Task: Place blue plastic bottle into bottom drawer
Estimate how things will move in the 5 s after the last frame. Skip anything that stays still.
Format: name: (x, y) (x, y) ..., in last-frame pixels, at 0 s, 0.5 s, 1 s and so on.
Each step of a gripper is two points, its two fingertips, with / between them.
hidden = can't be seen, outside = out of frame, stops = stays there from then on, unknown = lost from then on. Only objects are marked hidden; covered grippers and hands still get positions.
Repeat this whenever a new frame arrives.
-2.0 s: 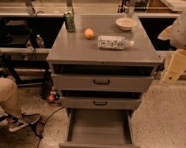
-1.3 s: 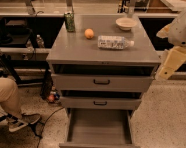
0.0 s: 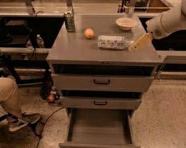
clear plastic bottle with blue and white label: (115, 42) (115, 42) (115, 42) (115, 42) (115, 42) (115, 42) (115, 42) (114, 42) (113, 42) (117, 43) (120, 44)
robot gripper with yellow fingers: (130, 50)/(146, 23) (126, 49)/(141, 24) (122, 49)/(135, 25) (118, 49)/(130, 26) (115, 49)/(127, 27) (113, 50)/(124, 28) (112, 49)/(120, 31) (112, 48)/(119, 34) (113, 46)/(117, 36) (117, 47)/(120, 37) (120, 49)/(123, 38)

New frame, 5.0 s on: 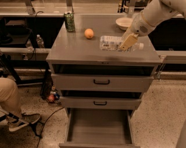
clear plastic bottle with blue and white label: (120, 44) (122, 54) (124, 64) (124, 75) (122, 89) (122, 94) (120, 103) (115, 111) (114, 114) (112, 117) (108, 121)
robot gripper with yellow fingers: (120, 49)/(123, 38) (123, 58)/(124, 47) (125, 68)/(126, 56) (126, 80)/(127, 67) (124, 95)/(125, 83) (124, 100)/(125, 87) (121, 109)/(122, 97) (117, 116)/(118, 105) (116, 119)/(117, 108) (113, 123)/(115, 112) (110, 127)/(110, 116)

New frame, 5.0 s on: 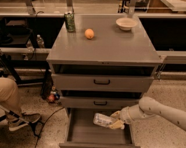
clear plastic bottle with blue and white label: (108, 121) (105, 125) (103, 126) (101, 126) (99, 127) (97, 128) (97, 128) (96, 128) (96, 129) stops
robot gripper with yellow fingers: (110, 127)/(110, 116) (106, 130)/(107, 120) (105, 131)/(105, 121) (103, 131)/(104, 121) (101, 132)/(101, 121) (99, 132)/(99, 122) (98, 132)/(99, 123) (97, 133)/(98, 123) (96, 133)/(97, 123) (96, 134)/(97, 125) (96, 134)/(97, 125)

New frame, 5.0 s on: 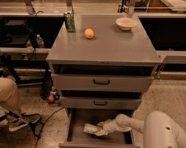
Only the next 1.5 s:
robot gripper with yellow fingers: (96, 134)/(97, 125) (95, 136)/(98, 122) (97, 139)/(102, 117) (103, 136)/(108, 113)

